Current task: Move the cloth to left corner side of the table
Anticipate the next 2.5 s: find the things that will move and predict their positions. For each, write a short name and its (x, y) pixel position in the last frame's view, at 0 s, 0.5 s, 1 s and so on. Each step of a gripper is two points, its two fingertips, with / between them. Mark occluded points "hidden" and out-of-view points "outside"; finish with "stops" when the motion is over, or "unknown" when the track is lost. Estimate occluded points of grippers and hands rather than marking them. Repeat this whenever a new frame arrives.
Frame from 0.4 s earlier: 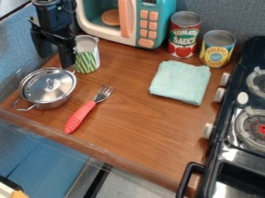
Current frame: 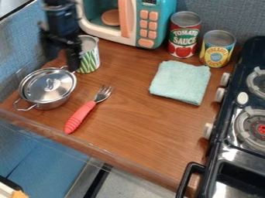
light blue folded cloth: (181, 82) (181, 82) (181, 82) (180, 84) (166, 102) (153, 129)
black robot gripper: (51, 60)/(73, 71) (125, 50)/(146, 59) (163, 62)/(183, 74) (173, 74)/(193, 87) (161, 92)/(181, 106) (148, 117)/(169, 134)

